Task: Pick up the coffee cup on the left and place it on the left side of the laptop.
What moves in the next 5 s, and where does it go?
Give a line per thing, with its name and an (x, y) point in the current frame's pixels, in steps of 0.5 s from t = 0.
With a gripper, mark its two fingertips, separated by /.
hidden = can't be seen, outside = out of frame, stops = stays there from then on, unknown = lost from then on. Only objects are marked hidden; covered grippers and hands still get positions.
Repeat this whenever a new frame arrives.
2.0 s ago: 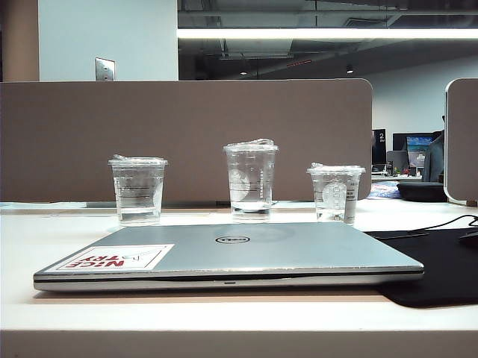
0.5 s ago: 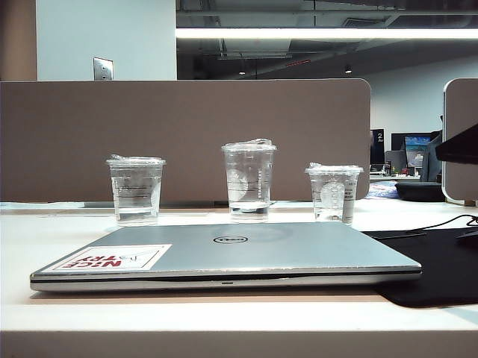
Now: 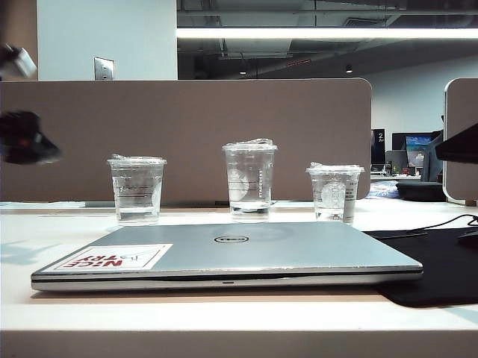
robot's left gripper: (28, 146)/(60, 151) (51, 184)/(82, 185) (65, 216)/(89, 214) (84, 220)/(106, 220) (113, 216)/(134, 218) (127, 210)/(150, 212) (133, 212)/(155, 215) (136, 213)/(156, 215) (136, 213)/(156, 215) (138, 213)/(154, 215) (129, 207)/(145, 207)

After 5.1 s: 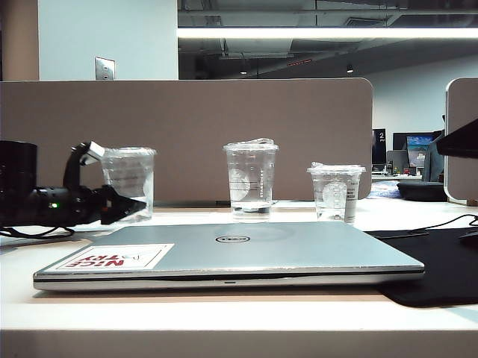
medium clear plastic lidded cup: (130, 183) (111, 171) (85, 156) (63, 153) (46, 169) (54, 187) (55, 194) (53, 198) (53, 200) (52, 203) (52, 206)
robot's left gripper: (128, 204)/(143, 204) (114, 197)/(127, 194) (88, 181)/(103, 178) (68, 178)/(85, 175) (41, 207)/(63, 204) (60, 221)/(81, 220) (49, 226)/(73, 227) (43, 232)/(68, 235) (44, 232)/(70, 235) (41, 233)/(75, 235) (33, 240)/(68, 239)

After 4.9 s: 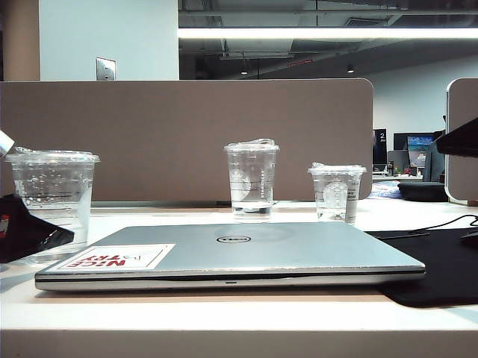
robot's left gripper: (36, 237)/(71, 237) (14, 226)/(55, 227) outside/(32, 184) outside outside outside stops
robot's right gripper: (443, 146)/(443, 146) (443, 146)/(443, 146) (443, 146)/(443, 146) (443, 142)/(443, 142) (477, 116)/(477, 116) outside outside stops

